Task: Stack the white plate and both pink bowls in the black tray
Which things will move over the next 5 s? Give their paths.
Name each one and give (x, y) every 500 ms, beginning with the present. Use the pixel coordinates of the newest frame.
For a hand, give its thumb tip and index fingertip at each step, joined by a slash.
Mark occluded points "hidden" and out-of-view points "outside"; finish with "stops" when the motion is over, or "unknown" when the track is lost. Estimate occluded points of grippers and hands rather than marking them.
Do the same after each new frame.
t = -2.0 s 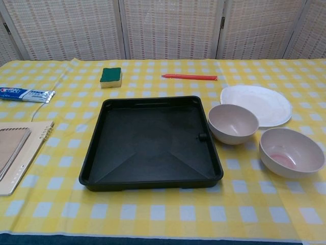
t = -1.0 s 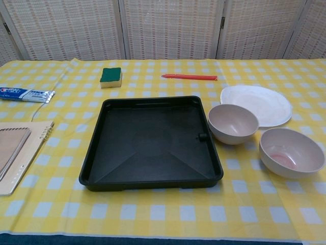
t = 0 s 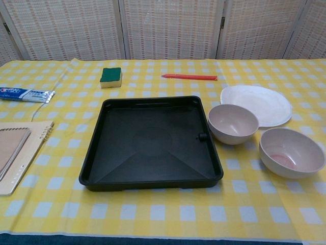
white paper plate: (256, 106) (256, 106) (256, 106) (256, 106) (255, 105) (253, 103) (253, 98) (253, 97) (267, 68) (224, 73) (167, 105)
right robot hand: outside (301, 117)/(292, 106) (288, 122)/(281, 111) (278, 126)/(272, 116) (273, 126)/(268, 117) (269, 125)/(267, 117) (265, 120)/(264, 115) (265, 108)/(266, 105) (286, 77)/(287, 72) (253, 84)/(254, 79) (197, 113)/(196, 109)

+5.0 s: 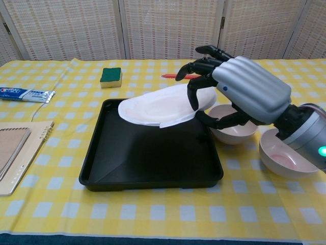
white paper plate: (167, 105) (146, 118) (139, 129) (139, 130) (146, 140) stops
right robot hand: (197, 113)/(196, 109) (168, 125)/(166, 120) (158, 133)/(155, 128) (164, 137)/(137, 105) (179, 149)/(139, 102) (208, 135)/(176, 93) (254, 121)/(242, 100) (300, 146)/(291, 125) (325, 167)/(325, 147) (323, 170)/(318, 158) (316, 167)/(311, 160)

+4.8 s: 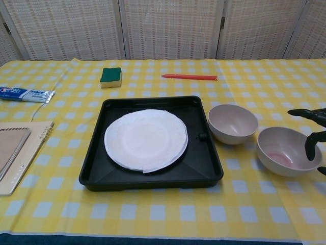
pink bowl with red stain: (289, 152) (289, 146) (293, 127) (231, 111) (185, 114) (146, 118) (141, 124) (143, 126) stops
right robot hand: (318, 169)/(311, 159) (313, 165)/(310, 161) (323, 144)/(320, 139) (258, 125)/(256, 120) (206, 126)/(204, 122) (163, 128)/(159, 124) (156, 132)/(137, 114) (181, 121)/(153, 87) (241, 121)/(215, 97) (261, 128)/(242, 114) (262, 136)/(245, 125)

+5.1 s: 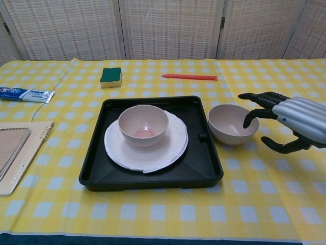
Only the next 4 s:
plain pink bowl: (233, 124) (233, 124) (233, 124) (231, 120) (199, 103) (162, 98) (141, 105) (138, 115) (143, 121)
right robot hand: (262, 138)/(245, 127) (257, 139)/(245, 131) (253, 136)/(247, 133) (255, 125)/(250, 121) (225, 107)/(220, 103) (189, 100)/(184, 96) (164, 107)/(160, 103) (159, 117)/(154, 113) (171, 124)/(150, 91)

